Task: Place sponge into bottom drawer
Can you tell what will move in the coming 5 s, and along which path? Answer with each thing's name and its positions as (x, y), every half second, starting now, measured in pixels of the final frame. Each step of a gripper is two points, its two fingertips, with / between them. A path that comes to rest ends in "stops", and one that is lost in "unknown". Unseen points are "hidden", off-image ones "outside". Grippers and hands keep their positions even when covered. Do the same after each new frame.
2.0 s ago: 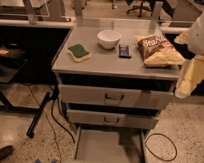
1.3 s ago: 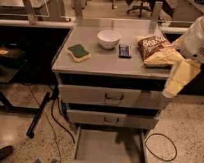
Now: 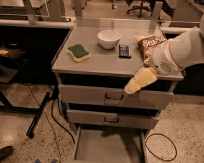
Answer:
robot gripper with yellow fingers: (128, 91)/(146, 53) (123, 87)/(143, 51) (118, 83)/(140, 48) (111, 79)/(136, 46) (98, 74)/(127, 47) (97, 72)/(127, 47) (90, 74)/(120, 50) (81, 66)/(112, 45) (76, 63)/(107, 43) (73, 63)/(104, 44) (68, 61)/(98, 42)

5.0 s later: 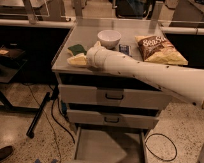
green and yellow sponge: (79, 53) (79, 53) (79, 52) (79, 51) (79, 50) (79, 50) (78, 48) (80, 54) (82, 57) (82, 61) (84, 74)
robot gripper with yellow fingers: (68, 61)/(98, 42) (69, 60)/(97, 42) (70, 58)/(94, 43) (73, 56)/(90, 45) (75, 53)/(87, 46) (75, 53)/(87, 46) (75, 52)/(87, 45) (76, 59)/(89, 51) (77, 62)/(90, 53) (77, 67)/(92, 58) (78, 81)/(94, 71)

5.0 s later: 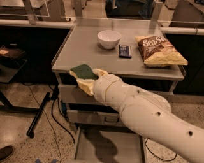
green and yellow sponge: (84, 74) (87, 80) (95, 100) (100, 116) (101, 122) (100, 129) (97, 134) (98, 135) (100, 137) (102, 138) (102, 138)
robot gripper with yellow fingers: (78, 81)/(94, 71) (81, 86)/(97, 77) (89, 106)/(104, 98) (95, 121)/(109, 114) (95, 127)/(109, 120) (95, 134)/(108, 128) (93, 138)/(106, 133) (94, 139)/(106, 134) (96, 140)/(108, 136) (98, 140)/(109, 138) (98, 141)/(110, 139)

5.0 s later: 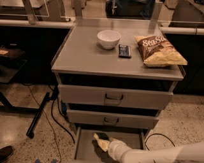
green and yellow sponge: (102, 138) (106, 139) (106, 139) (105, 140) (105, 141) (104, 142) (104, 143) (104, 142) (104, 143) (104, 144) (103, 145)
robot gripper with yellow fingers: (98, 141)/(110, 139) (102, 141)/(113, 139) (102, 142)/(113, 140) (102, 143)/(112, 141) (101, 144)/(111, 142) (100, 145)/(110, 143) (100, 145)/(109, 144) (100, 145)/(110, 144) (100, 145)/(109, 144) (100, 146)/(109, 145) (100, 147)/(109, 146)

